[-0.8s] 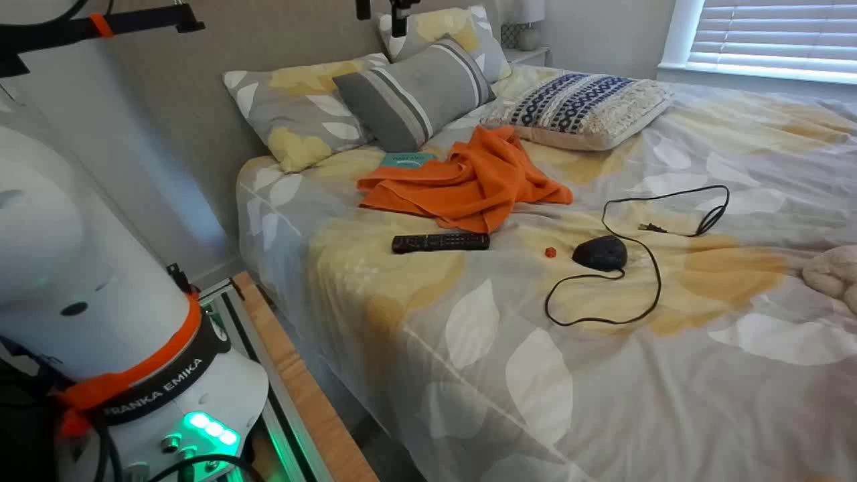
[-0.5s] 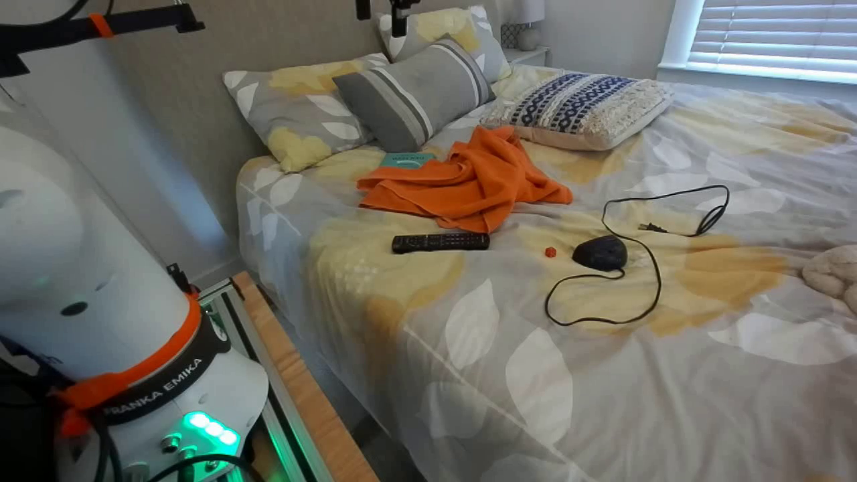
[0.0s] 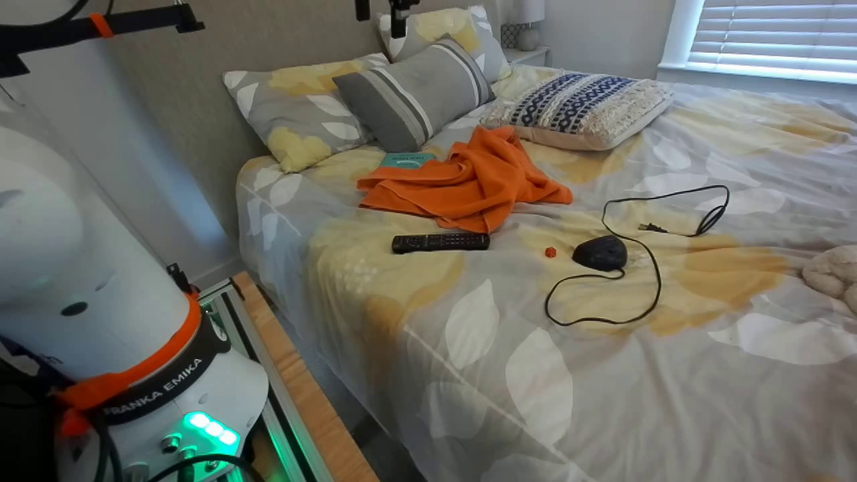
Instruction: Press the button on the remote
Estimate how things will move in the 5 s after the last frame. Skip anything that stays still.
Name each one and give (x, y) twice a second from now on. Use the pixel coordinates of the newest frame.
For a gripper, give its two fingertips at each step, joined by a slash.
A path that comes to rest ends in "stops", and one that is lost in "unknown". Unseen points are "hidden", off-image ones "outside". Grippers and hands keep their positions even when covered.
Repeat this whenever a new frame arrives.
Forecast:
gripper: (399, 38)/(366, 23) (373, 97)/(345, 76) (381, 154)/(366, 140) (371, 188)/(371, 188) (367, 205)/(366, 205) (367, 205)/(367, 205) (373, 225)/(373, 225) (390, 243)/(389, 243) stops

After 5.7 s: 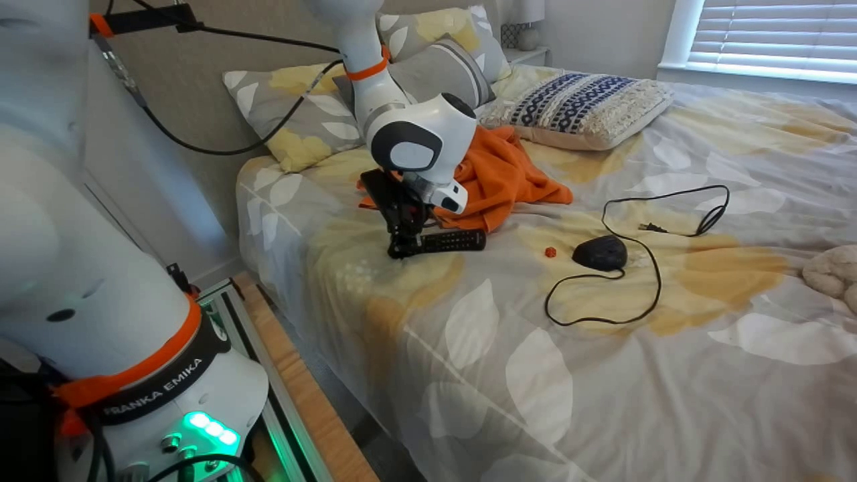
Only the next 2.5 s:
gripper: (392, 255)/(392, 254) (393, 257)/(393, 257) (389, 246)/(388, 245) (394, 243)/(392, 240) (431, 219)/(417, 204) (441, 160)/(416, 142)

